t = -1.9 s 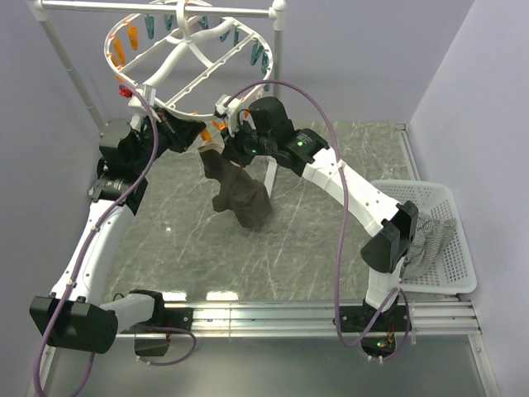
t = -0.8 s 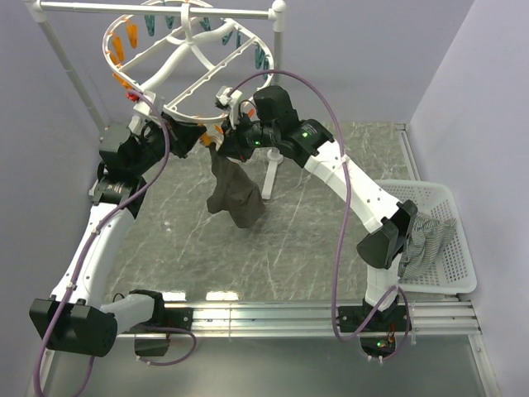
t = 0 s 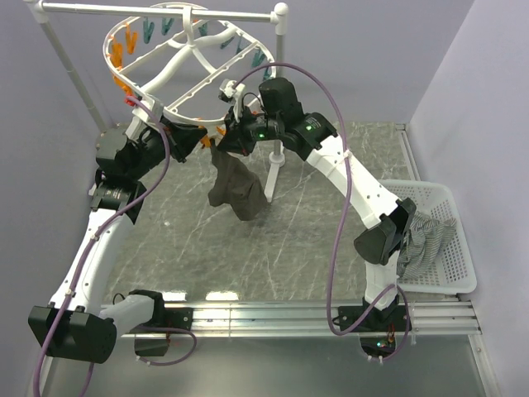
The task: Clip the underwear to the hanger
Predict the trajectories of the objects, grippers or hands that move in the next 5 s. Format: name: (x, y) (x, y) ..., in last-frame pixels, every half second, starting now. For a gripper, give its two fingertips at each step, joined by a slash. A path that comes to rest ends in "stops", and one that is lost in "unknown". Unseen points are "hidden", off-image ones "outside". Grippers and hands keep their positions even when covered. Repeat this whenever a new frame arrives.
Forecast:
dark brown underwear: (236, 179) (232, 184) (229, 182) (229, 182) (230, 177) (231, 182) (224, 173) (226, 176) stops
robot's left gripper: (205, 129)/(205, 129) (205, 129)/(205, 129) (206, 129)/(208, 131) (204, 127)/(212, 134) (199, 116)/(214, 127) (187, 135)/(205, 144) (192, 185)/(208, 188) (199, 184)/(213, 186) (203, 179)/(214, 182) (206, 181)/(216, 186) (218, 142)/(230, 150)
robot's right gripper: (217, 148)/(217, 148) (217, 154)/(217, 154) (213, 154)/(213, 154) (213, 152)/(213, 152) (216, 147)/(216, 147) (214, 151)/(217, 147) (216, 162)/(225, 150) (258, 182)/(269, 172) (266, 175)/(276, 167) (271, 162)/(281, 155) (268, 115)/(278, 108)

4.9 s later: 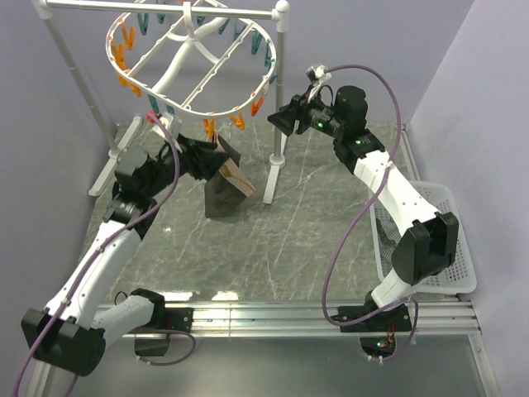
dark brown underwear: (226, 178) (226, 178) (228, 178) (228, 178) (230, 179) (200, 181) (214, 179) (204, 179) (207, 178) (209, 178) (198, 177)
robot's left gripper: (217, 145)/(230, 153) (221, 131)/(234, 137) (221, 130)/(234, 135) (219, 129)/(233, 135) (209, 132)/(221, 139) (215, 139)/(224, 146) (231, 140)/(238, 146) (233, 132)/(242, 138) (230, 130)/(241, 135) (228, 129)/(241, 134) (233, 130)/(236, 131)
robot's right gripper: (268, 117)/(279, 110) (260, 112)/(271, 108) (258, 98)/(267, 96) (256, 100)/(261, 98) (249, 104)/(249, 104) (235, 117)/(235, 117) (239, 114)/(239, 114) (239, 117)/(239, 117) (240, 118)/(240, 118) (239, 116)/(239, 116) (235, 118)/(235, 118)

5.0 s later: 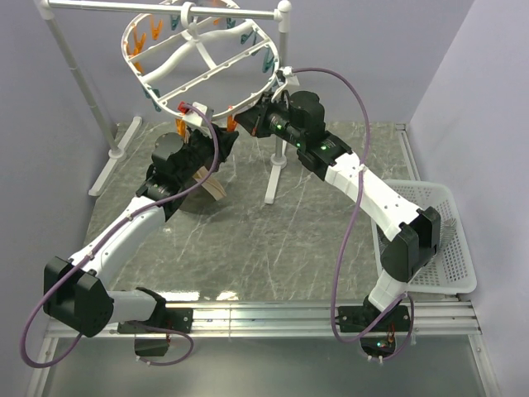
dark brown underwear: (198, 177) (194, 177) (197, 178) (205, 179) (201, 178) (209, 180) (201, 177) (209, 179) (205, 177) (207, 178) (207, 184)
robot's left gripper: (232, 130)/(237, 131) (234, 129)/(235, 130) (234, 129)/(235, 130) (234, 129)/(235, 130) (229, 129)/(238, 133) (223, 148)/(237, 171) (231, 182)/(228, 213) (233, 182)/(226, 209) (225, 179)/(218, 203) (217, 187)/(213, 198) (218, 194)/(218, 194)

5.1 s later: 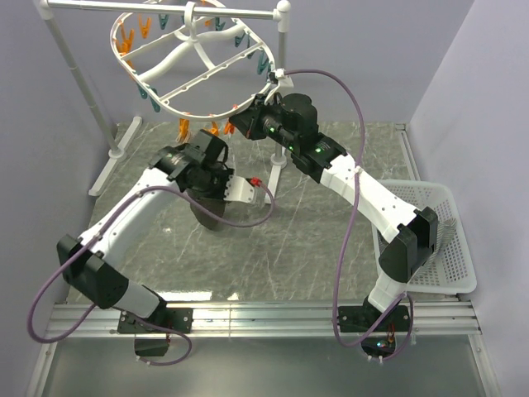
dark brown underwear: (207, 185) (214, 182) (211, 175) (208, 171) (207, 170) (207, 169) (208, 169) (211, 169) (212, 170) (219, 164) (218, 155)
robot's left gripper: (218, 192)/(218, 192) (220, 174)/(220, 174) (221, 157)/(221, 157) (219, 152)/(219, 152) (217, 149)/(217, 149) (219, 145)/(219, 145) (222, 141)/(222, 141) (226, 142)/(226, 142) (226, 140)/(226, 140) (226, 138)/(228, 142) (226, 134)/(240, 153)
robot's right gripper: (233, 118)/(233, 118) (234, 118)/(234, 118) (234, 119)/(234, 119) (236, 119)/(236, 119) (236, 119)/(236, 119) (236, 119)/(236, 119) (236, 119)/(236, 119) (231, 120)/(238, 118) (233, 119)/(245, 116) (229, 125)/(251, 120) (246, 138)/(267, 131)

